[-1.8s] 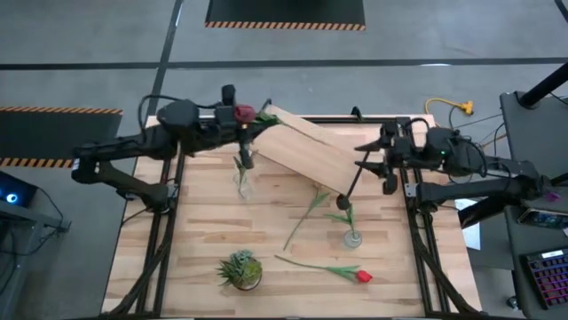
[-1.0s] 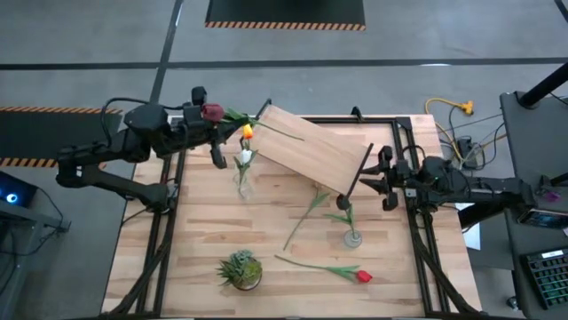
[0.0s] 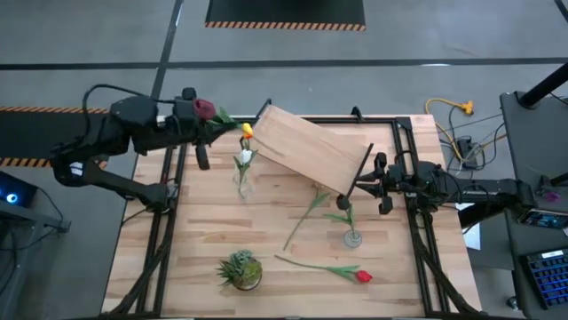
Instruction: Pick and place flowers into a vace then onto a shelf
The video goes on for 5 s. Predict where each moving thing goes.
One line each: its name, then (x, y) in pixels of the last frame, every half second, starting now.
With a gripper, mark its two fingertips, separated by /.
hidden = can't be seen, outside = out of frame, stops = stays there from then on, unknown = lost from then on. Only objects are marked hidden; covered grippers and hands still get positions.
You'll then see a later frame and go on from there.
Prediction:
dark red tulip: (227, 124) (225, 149) (226, 157) (233, 163) (238, 171) (236, 168) (235, 164) stops
robot's left gripper: (233, 120)/(233, 120) (229, 146)/(229, 146) (223, 146)/(223, 146) (230, 154)/(230, 154) (237, 166)/(237, 166) (235, 162)/(237, 167) (225, 144)/(231, 156) (238, 158)/(243, 171) (264, 189)/(268, 202) (282, 201)/(289, 212) (290, 209)/(297, 220)

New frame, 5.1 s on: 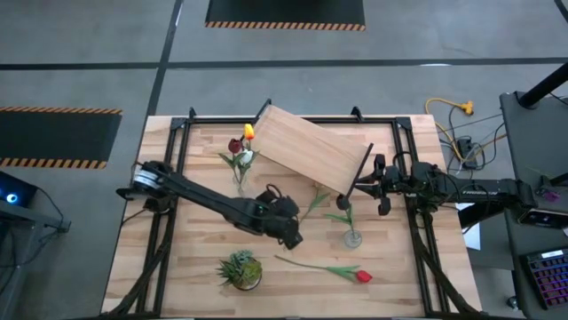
pink tulip: (311, 209) (311, 209) (311, 209) (311, 209) (310, 209) (308, 207) (303, 205) (289, 204) (280, 205) (239, 188) (236, 179)
robot's left gripper: (291, 210)/(298, 221) (297, 208)/(304, 217) (299, 210)/(306, 219) (298, 211)/(306, 219) (296, 212)/(304, 219) (296, 214)/(299, 217) (293, 216)/(293, 216) (283, 210)/(283, 210) (276, 212)/(276, 212) (248, 190)/(248, 190) (236, 178)/(236, 178)

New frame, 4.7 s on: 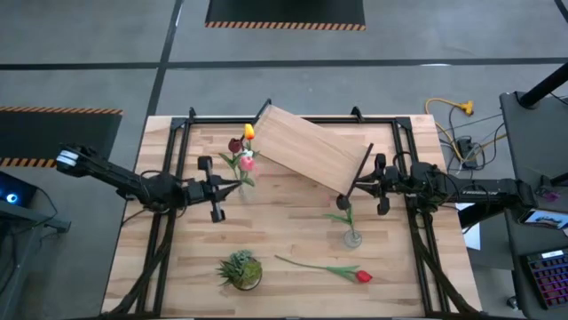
pink tulip: (233, 180) (238, 178) (243, 176) (247, 174) (248, 175) (249, 176) (248, 171) (246, 164) (244, 157) stops
robot's left gripper: (240, 182)/(240, 182) (241, 172)/(241, 172) (247, 174)/(247, 174) (246, 173)/(246, 173) (248, 174)/(248, 174) (254, 174)/(254, 174) (251, 174)/(251, 174) (248, 174)/(248, 174) (242, 164)/(247, 171) (245, 172)/(249, 184) (239, 180)/(241, 192)

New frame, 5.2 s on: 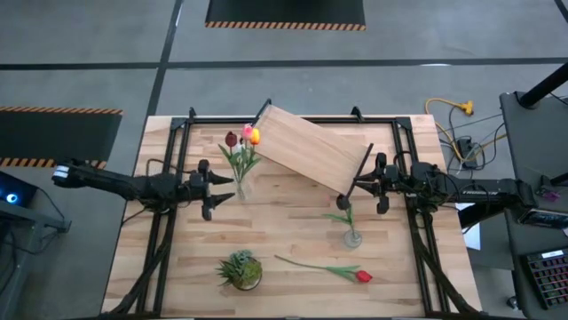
robot's left gripper: (232, 180)/(233, 192) (223, 181)/(223, 190) (223, 187)/(223, 187) (224, 187)/(224, 187) (225, 188)/(225, 188) (225, 188)/(225, 188) (225, 187)/(225, 188) (224, 186)/(224, 186) stops
robot's right gripper: (353, 183)/(353, 180) (353, 183)/(353, 180) (359, 181)/(359, 178) (378, 198)/(376, 185) (375, 219)/(376, 206) (352, 236)/(351, 230) (354, 259)/(347, 261) (345, 269)/(335, 273) (342, 272)/(329, 274) (343, 263)/(330, 268) (345, 263)/(334, 271)

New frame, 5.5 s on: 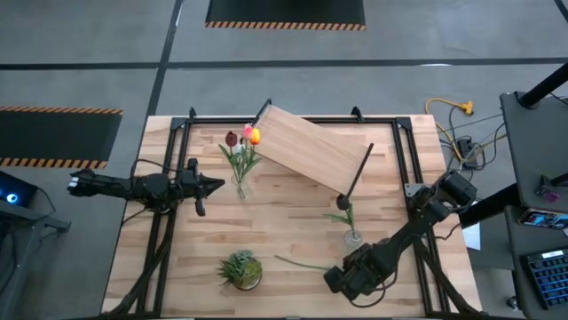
bright red tulip: (332, 269) (332, 268) (332, 268) (335, 268) (333, 276) (331, 266) (357, 240) (374, 225) (375, 220) (369, 221) (364, 226)
robot's right gripper: (344, 264)/(333, 273) (347, 265)/(336, 274) (347, 270)/(342, 275) (343, 276)/(343, 276) (337, 285)/(337, 285) (327, 281)/(327, 281) (351, 241)/(351, 241) (377, 231)/(377, 231) (374, 223)/(374, 222) (367, 222)/(367, 222) (361, 228)/(361, 228)

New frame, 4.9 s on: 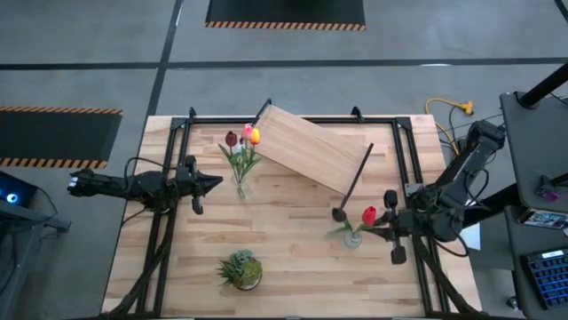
bright red tulip: (364, 225) (362, 228) (360, 233) (354, 241) (349, 248) stops
robot's left gripper: (223, 180)/(223, 180) (223, 180)/(223, 180) (223, 180)/(223, 180) (223, 180)/(223, 180) (223, 180)/(223, 180) (223, 180)/(223, 180) (223, 180)/(223, 180) (225, 190)/(225, 190) (222, 188)/(222, 188) (226, 184)/(227, 191) (227, 175)/(233, 190)
robot's right gripper: (361, 227)/(361, 227) (360, 233)/(360, 233) (363, 240)/(361, 231) (384, 235)/(380, 225) (380, 192)/(380, 192) (373, 181)/(373, 181) (366, 189)/(366, 189) (361, 194)/(361, 194) stops

